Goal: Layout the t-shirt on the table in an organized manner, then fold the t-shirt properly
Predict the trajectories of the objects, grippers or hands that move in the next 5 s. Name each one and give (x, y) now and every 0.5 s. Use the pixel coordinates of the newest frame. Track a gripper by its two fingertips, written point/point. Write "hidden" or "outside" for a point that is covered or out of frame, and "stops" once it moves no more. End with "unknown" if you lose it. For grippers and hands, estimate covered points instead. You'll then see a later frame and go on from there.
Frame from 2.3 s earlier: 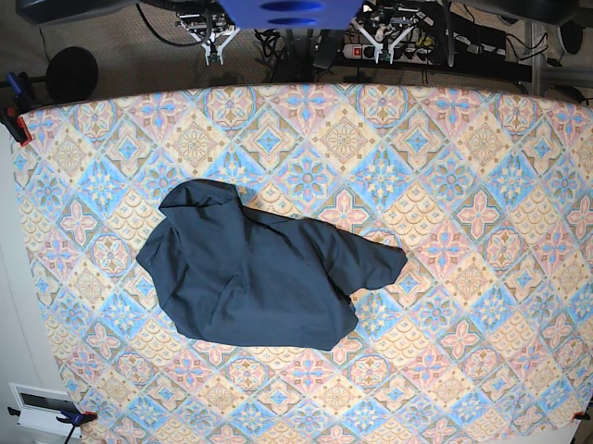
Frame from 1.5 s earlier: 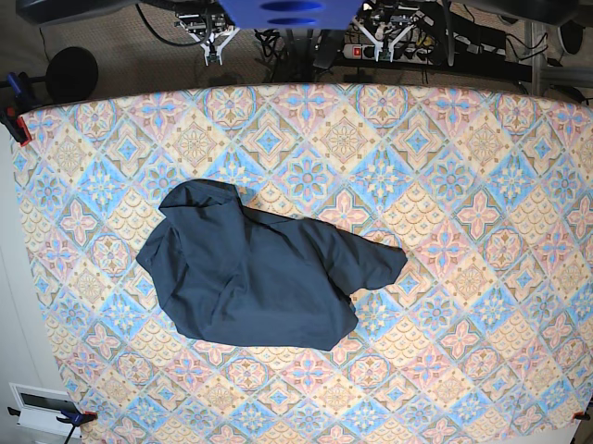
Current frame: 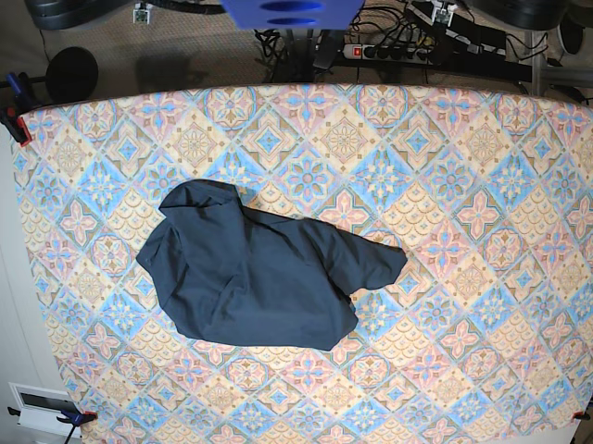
dark blue t-shirt: (257, 272) (257, 272) (257, 272) (257, 272) (257, 272) (257, 272) (257, 272) (257, 272) (257, 272) (256, 274) (240, 250)
robot's left gripper: (441, 13)/(440, 13) (441, 39)/(440, 38) (453, 101)/(452, 100) (435, 152)/(431, 152) (432, 164)/(428, 164) (436, 165)/(423, 165) (436, 165)/(423, 165) (435, 163)/(423, 163) (436, 163)/(423, 163) (436, 167)/(423, 167) (454, 209)/(441, 210)
robot's right gripper: (151, 3)/(151, 3) (106, 44)/(106, 44) (103, 91)/(103, 91) (161, 151)/(161, 151) (194, 203)/(181, 204) (206, 202)/(193, 203) (221, 204)/(204, 205) (224, 205)/(203, 206) (221, 211)/(197, 212) (207, 221)/(207, 221) (128, 190)/(127, 190)

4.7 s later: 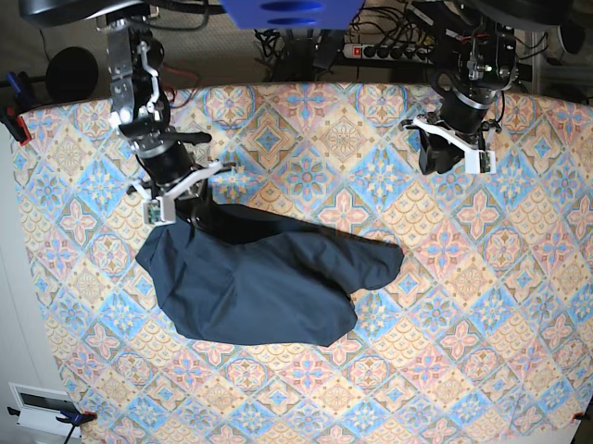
dark blue t-shirt: (256, 276) (229, 233) (227, 234) (227, 234) (229, 238) (247, 257) (266, 259) (260, 262) (255, 263) (252, 263) (250, 263)
robot's left gripper: (441, 182)/(428, 182) (456, 218)/(444, 219) (400, 230)/(387, 229) (367, 223)/(353, 218) (329, 239)/(324, 237) (435, 306)/(434, 306) (518, 277)/(517, 277) (409, 244)/(392, 237) (419, 246)/(402, 243) (412, 252)/(398, 238) (395, 261)/(386, 249)
robot's right gripper: (188, 243)/(187, 243) (101, 176)/(100, 176) (101, 180)/(100, 180) (100, 181)/(100, 181) (101, 182)/(101, 182) (145, 225)/(144, 225) (188, 282)/(188, 282) (140, 295)/(139, 295) (131, 303)/(131, 303) (117, 294)/(116, 294) (107, 281)/(107, 281)

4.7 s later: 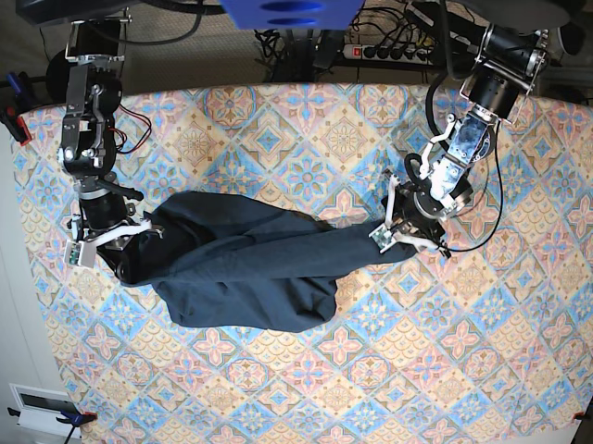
dark blue t-shirt: (250, 263) (251, 264) (252, 265) (253, 265) (253, 265) (253, 278) (257, 297) (307, 340) (393, 336) (433, 307) (433, 286)
robot's left gripper: (405, 252)/(394, 236) (400, 285)/(399, 284) (512, 362)/(511, 362) (439, 306)/(423, 297) (418, 292)/(403, 283) (388, 308)/(387, 307) (450, 398)/(448, 398) outside outside (587, 368)/(585, 368) (537, 167)/(536, 166)
robot's right gripper: (111, 288)/(111, 288) (107, 280)/(107, 280) (119, 304)/(119, 304) (122, 301)/(121, 300) (121, 301)/(121, 301) (121, 302)/(120, 302) (119, 304)/(119, 304) (96, 360)/(96, 360) (53, 432)/(53, 432) (133, 381)/(133, 381) (226, 323)/(226, 323)

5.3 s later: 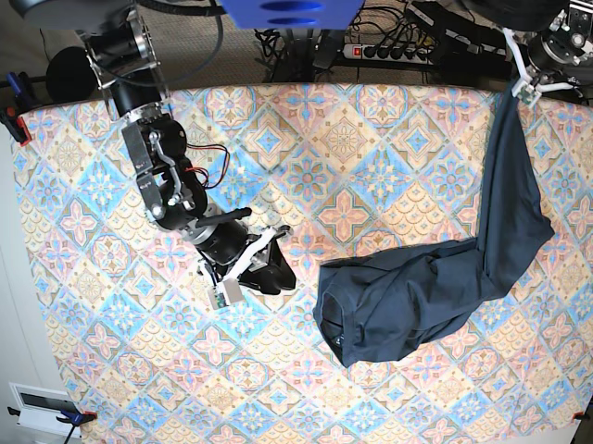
dark blue t-shirt: (444, 269) (446, 268) (446, 261) (446, 261) (445, 261) (443, 259) (438, 247) (418, 233) stops
robot's left gripper: (523, 91)/(522, 90) (556, 90)/(554, 89) (590, 165)/(568, 158) (546, 287)/(524, 282) (514, 297)/(490, 292) (450, 296)/(444, 294) (356, 253)/(355, 252) (320, 156)/(319, 155) (341, 132)/(331, 116) (353, 148)/(342, 133) (393, 168)/(371, 150)
robot's right gripper: (271, 303)/(259, 306) (308, 287)/(292, 293) (308, 288)/(292, 294) (309, 273)/(293, 279) (296, 276)/(280, 282) (296, 275)/(280, 280) (258, 288)/(243, 290) (263, 278)/(247, 282) (276, 238)/(261, 242) (301, 223)/(284, 225) (298, 217)/(281, 219)

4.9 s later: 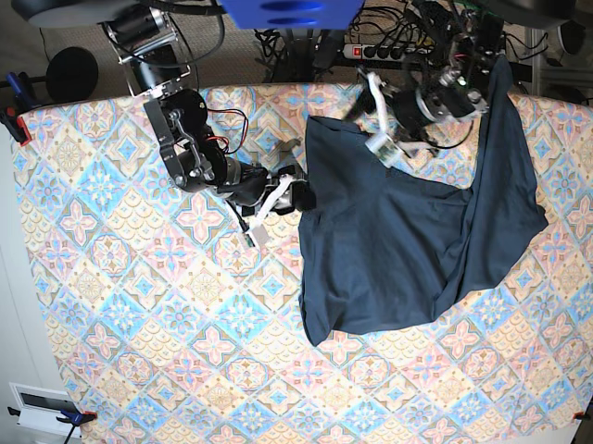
dark blue t-shirt: (416, 229) (416, 229) (417, 229) (416, 230) (415, 230) (414, 230) (414, 230) (415, 230) (402, 233) (366, 229) (342, 226)
robot's left gripper: (372, 156)/(351, 135) (459, 185)/(437, 174) (497, 187)/(475, 179) (496, 183)/(474, 175) (496, 181)/(474, 173) (496, 181)/(474, 173) (496, 182)/(474, 174) (496, 182)/(474, 174) (496, 182)/(474, 174) (492, 167)/(471, 157) (491, 152)/(470, 143)
robot's right gripper: (298, 220)/(281, 222) (306, 211)/(289, 211) (320, 207)/(308, 206) (317, 205)/(316, 205) (302, 215)/(291, 216) (293, 238)/(282, 238) (292, 233)/(282, 232) (316, 223)/(306, 222) (278, 228)/(278, 228) (198, 256)/(198, 256) (172, 264)/(172, 264)

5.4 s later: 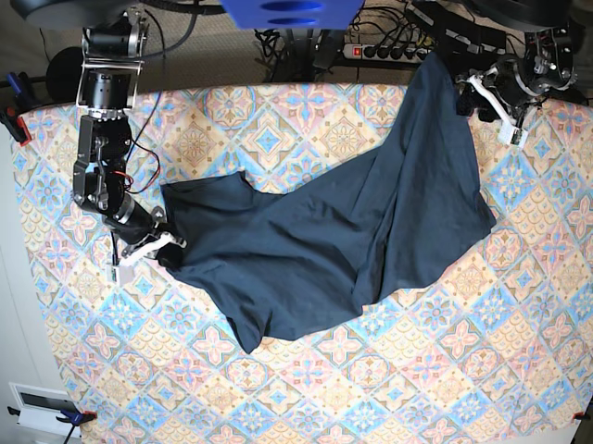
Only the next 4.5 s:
dark blue t-shirt: (339, 227) (339, 227) (320, 251) (314, 277) (340, 317) (277, 382) (298, 399) (282, 401) (303, 393) (305, 340)
robot's left gripper: (482, 130)/(463, 124) (449, 134)/(431, 128) (469, 182)/(468, 182) (524, 269)/(523, 269) (535, 390)/(534, 391) outside outside outside outside (531, 375)/(530, 375)
robot's right gripper: (162, 273)/(162, 272) (163, 273)/(163, 272) (157, 275)/(156, 275) (127, 305)/(126, 305) (116, 402)/(115, 402) outside outside outside outside (80, 373)/(79, 373)

